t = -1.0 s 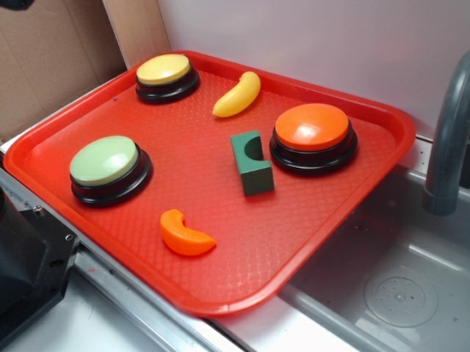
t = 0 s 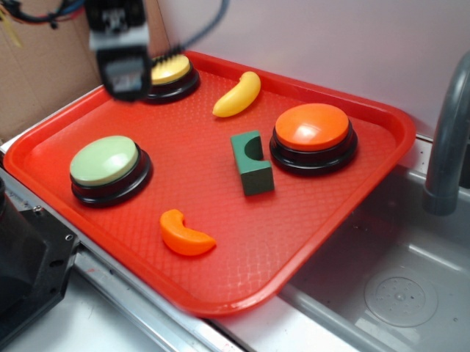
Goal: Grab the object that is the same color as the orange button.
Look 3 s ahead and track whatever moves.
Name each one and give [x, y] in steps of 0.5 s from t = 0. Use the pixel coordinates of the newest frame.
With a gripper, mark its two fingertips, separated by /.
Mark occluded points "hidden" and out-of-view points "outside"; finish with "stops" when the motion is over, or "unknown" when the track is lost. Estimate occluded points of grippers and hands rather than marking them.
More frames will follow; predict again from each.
orange toy fruit slice: [185, 235] [185, 235] [185, 235] [185, 236] [187, 236] [174, 197] [162, 158]
black robot gripper: outside [141, 132]/[189, 148] [153, 156]/[200, 173] [175, 201]/[219, 216] [177, 221]/[210, 233] [161, 184]/[193, 194] [145, 147]/[176, 155]

